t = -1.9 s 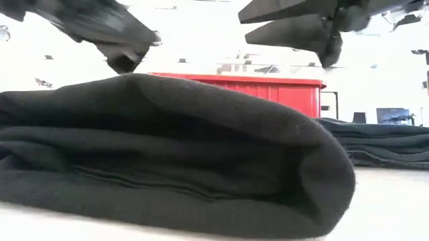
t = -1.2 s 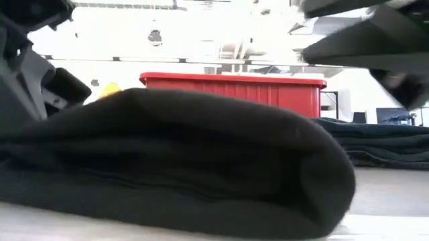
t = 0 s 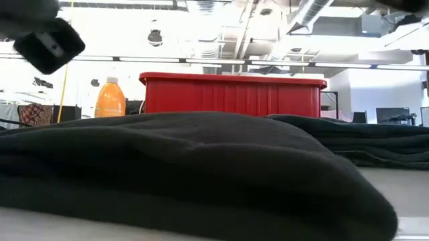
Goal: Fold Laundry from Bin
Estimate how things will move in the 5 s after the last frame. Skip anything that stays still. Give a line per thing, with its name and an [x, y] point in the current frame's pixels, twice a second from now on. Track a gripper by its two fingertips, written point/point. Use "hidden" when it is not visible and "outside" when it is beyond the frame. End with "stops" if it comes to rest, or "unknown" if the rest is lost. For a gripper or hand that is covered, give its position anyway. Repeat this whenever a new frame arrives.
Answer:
folded black garment: [178, 175] [178, 175] [178, 175] [177, 175] [176, 171] [169, 123] [255, 85] [328, 85] [361, 101] [365, 104] [369, 111]
left gripper: [10, 28]/[1, 33] [99, 38]/[89, 48] [117, 81]/[110, 126] [123, 118]/[106, 155] [127, 119]/[114, 157] [155, 62]/[150, 79] [241, 26]/[240, 37] [300, 52]/[298, 60] [317, 91]/[314, 98] [315, 92]/[312, 102] [304, 48]/[300, 62]
right gripper: outside [343, 50]/[365, 89] [307, 88]/[328, 135] [282, 112]/[312, 146] [248, 106]/[285, 141] [240, 48]/[254, 71] [289, 17]/[297, 30] [333, 40]/[340, 48] [361, 77]/[367, 82] [382, 84]/[389, 90] [378, 75]/[393, 80]

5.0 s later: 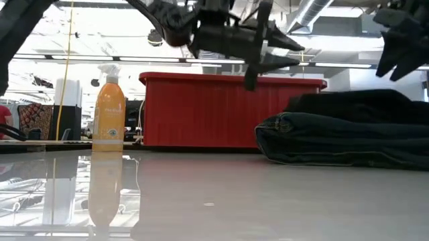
folded black garment: [369, 111] [369, 110] [369, 113] [369, 115] [369, 116] [369, 118] [368, 119] [367, 118] [364, 118] [359, 119] [359, 119]
left gripper: [304, 48]/[300, 62] [354, 48]/[345, 61] [352, 40]/[346, 50] [351, 33]/[347, 39] [336, 52]/[334, 56] [308, 101]/[305, 104] [291, 107]/[288, 110] [279, 103]/[276, 105] [273, 123]/[271, 127] [278, 118]/[274, 125] [254, 93]/[250, 97]
right gripper: [378, 75]/[393, 80] [351, 73]/[359, 78] [351, 73]/[357, 78] [351, 74]/[356, 78] [354, 84]/[358, 88] [360, 105]/[364, 108] [363, 98]/[367, 102] [362, 72]/[366, 76] outside outside outside

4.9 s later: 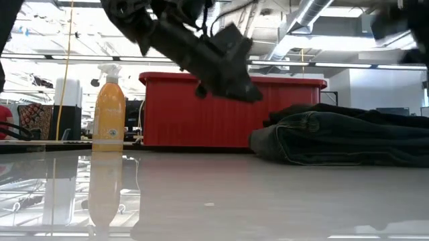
dark grey shorts with elastic waistband: hidden hidden hidden hidden hidden hidden hidden [225, 23] [362, 110] [362, 124] [362, 124]
left gripper: [262, 96]/[258, 100] [222, 79]/[219, 83] [208, 76]/[205, 81] [194, 74]/[191, 79] [184, 74]/[182, 80] [182, 78]/[180, 84] [180, 80]/[178, 86] [178, 83]/[176, 88] [170, 52]/[168, 62] [301, 50]/[297, 68] [388, 93]/[375, 106]
right gripper: outside [278, 17]/[282, 21] [257, 43]/[261, 46] [237, 68]/[241, 71] [218, 89]/[223, 91] [208, 97]/[213, 99] outside outside outside outside outside

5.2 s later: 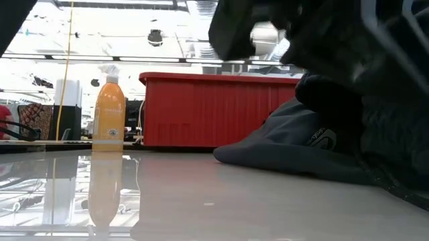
dark grey shorts with elastic waistband: [362, 124] [362, 127] [311, 132] [259, 137] [218, 141] [216, 141] [214, 142] [214, 142] [220, 138] [219, 133] [217, 127]
left gripper: [422, 110]/[406, 120] [402, 157]/[395, 164] [283, 133]/[276, 138] [164, 110]/[156, 113] [64, 92]/[56, 94] [42, 99]/[34, 100] [20, 107]/[12, 107] [20, 107]/[12, 107] [20, 107]/[12, 107] outside outside
right gripper: outside outside outside outside outside outside outside [294, 95]/[322, 100] [295, 91]/[307, 95] outside outside

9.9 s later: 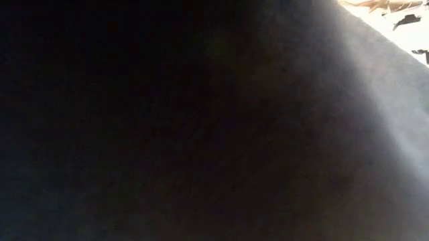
dark grey shorts with elastic waistband: [208, 124] [208, 124] [208, 124] [203, 131] [204, 129] [210, 122] [184, 131] [156, 153] [153, 157] [154, 157] [156, 155]
right gripper: outside outside outside outside outside outside outside [107, 75]/[114, 80] [114, 90]/[121, 94] [107, 90]/[114, 94] [107, 92]/[114, 96]

